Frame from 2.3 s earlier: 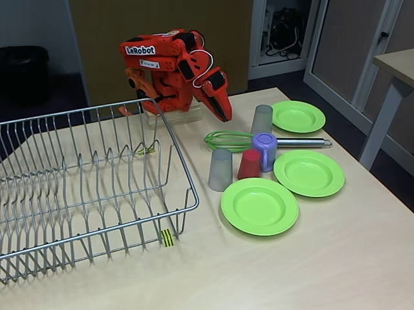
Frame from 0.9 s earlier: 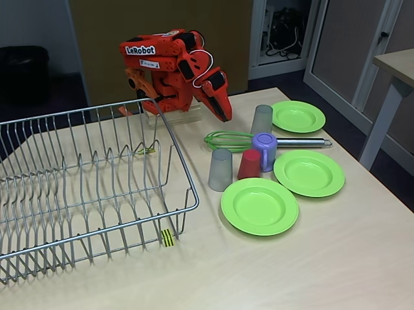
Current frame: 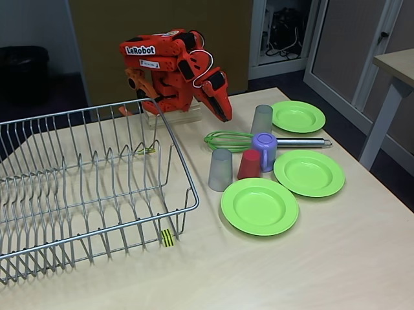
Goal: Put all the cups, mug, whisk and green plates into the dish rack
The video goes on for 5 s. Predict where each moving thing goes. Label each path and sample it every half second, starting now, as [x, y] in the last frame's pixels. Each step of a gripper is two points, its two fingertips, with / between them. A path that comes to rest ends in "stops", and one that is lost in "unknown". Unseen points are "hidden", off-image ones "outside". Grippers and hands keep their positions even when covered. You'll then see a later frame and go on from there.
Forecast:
translucent grey cup: [261, 122] [261, 122] [261, 122] [261, 122] [262, 121] [265, 90] [185, 134] [99, 191] [57, 220] [52, 223] [47, 225]
gripper: [224, 123]/[224, 123] [229, 116]/[230, 116] [258, 87]/[265, 90] [257, 105]/[270, 116] [260, 114]/[266, 120] [258, 86]/[265, 90] [216, 102]/[226, 100] [91, 187]/[93, 195] [53, 202]/[51, 214] [51, 202]/[49, 223] [50, 197]/[47, 217]

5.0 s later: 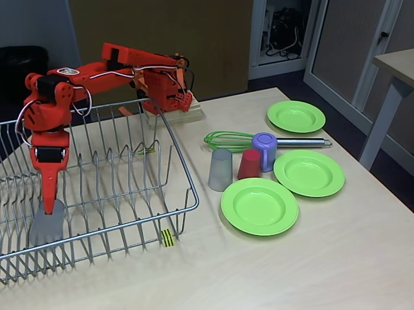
translucent grey cup: [47, 225] [47, 225] [46, 225] [38, 227] stops
translucent grey cup: [221, 170] [221, 170] [221, 170] [221, 170] [221, 170] [221, 170] [221, 169] [221, 169] [217, 146] [191, 139] [99, 207]
gripper: [50, 197]/[47, 217] [72, 201]/[74, 221] [66, 210]/[66, 212] [58, 213]/[58, 213] [93, 195]/[95, 199] [176, 139]/[188, 147] [207, 145]/[219, 163] [218, 156]/[226, 167] [217, 146]/[224, 153] [198, 111]/[211, 111] [99, 189]/[103, 196]

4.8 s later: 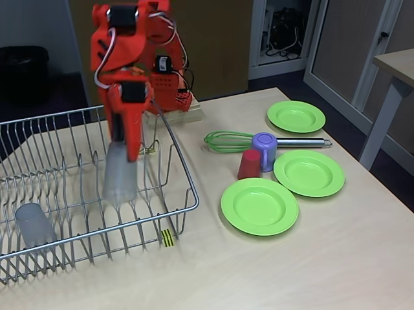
translucent grey cup: [120, 173] [84, 217] [72, 223] stops
small red cup: [250, 166] [250, 166] [250, 166] [250, 166] [250, 166] [250, 166] [250, 166] [240, 155] [224, 136] [155, 157] [108, 211]
gripper: [123, 153]/[131, 157] [80, 206]/[83, 214] [72, 205]/[76, 221] [81, 192]/[90, 210] [179, 137]/[195, 147] [230, 128]/[250, 141] [241, 151]/[262, 166] [240, 158]/[248, 164] [217, 129]/[227, 134] [130, 153]/[137, 157] [103, 205]/[107, 213]

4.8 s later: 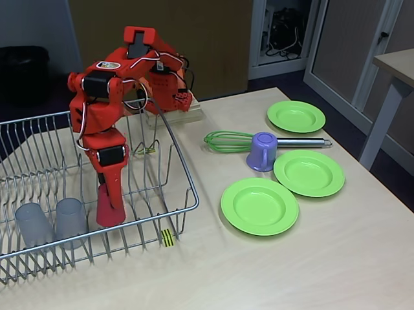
small red cup: [110, 205] [105, 219] stops
purple mug: [263, 152] [263, 152] [263, 152] [263, 152] [263, 152] [263, 152] [263, 153] [253, 152] [248, 130] [206, 150] [155, 180]
gripper: [106, 194]/[111, 202] [99, 206]/[105, 221] [102, 182]/[115, 202] [189, 125]/[216, 135] [229, 123]/[250, 134] [252, 124]/[280, 140] [254, 136]/[280, 151] [248, 143]/[262, 152] [240, 118]/[256, 126] [194, 113]/[214, 116] [147, 164]/[163, 174]

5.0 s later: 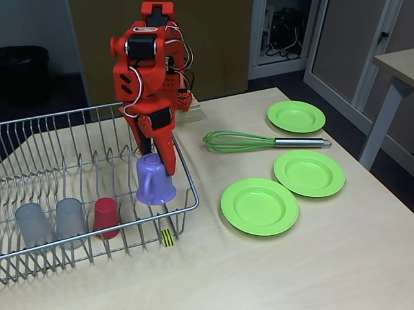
purple mug: [155, 180] [155, 210] stops
green whisk with steel handle: [267, 142] [267, 142] [267, 142] [267, 142] [267, 142] [267, 142] [267, 142] [267, 140] [265, 137] [252, 125] [176, 100]
gripper: [147, 164]/[163, 174] [146, 195]/[160, 208] [142, 183]/[168, 208] [158, 132]/[184, 149] [227, 110]/[241, 126] [250, 126]/[261, 142] [264, 137]/[273, 151] [274, 140]/[280, 150] [280, 143]/[281, 144] [273, 126]/[275, 128] [217, 104]/[220, 104]

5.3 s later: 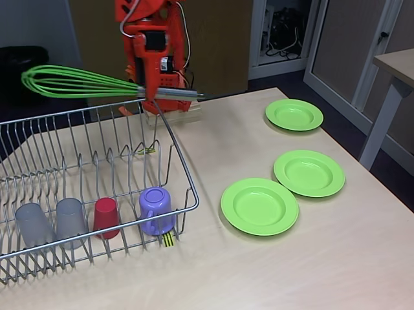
translucent grey cup: [36, 228] [36, 228] [35, 229] [34, 236] [34, 242] stops
translucent grey cup: [71, 223] [71, 223] [71, 223] [71, 224] [72, 231] stops
green whisk with steel handle: [110, 87] [48, 127] [71, 177] [79, 198] [86, 211] [88, 215] stops
gripper: [143, 99]/[146, 100] [74, 137]/[75, 139] [98, 177]/[99, 179] [103, 194]/[105, 199] [107, 194]/[113, 207] [112, 157]/[120, 167] [200, 143]/[217, 157] [223, 167]/[238, 183] [234, 183]/[248, 198] [229, 166]/[242, 181] [232, 163]/[249, 180]

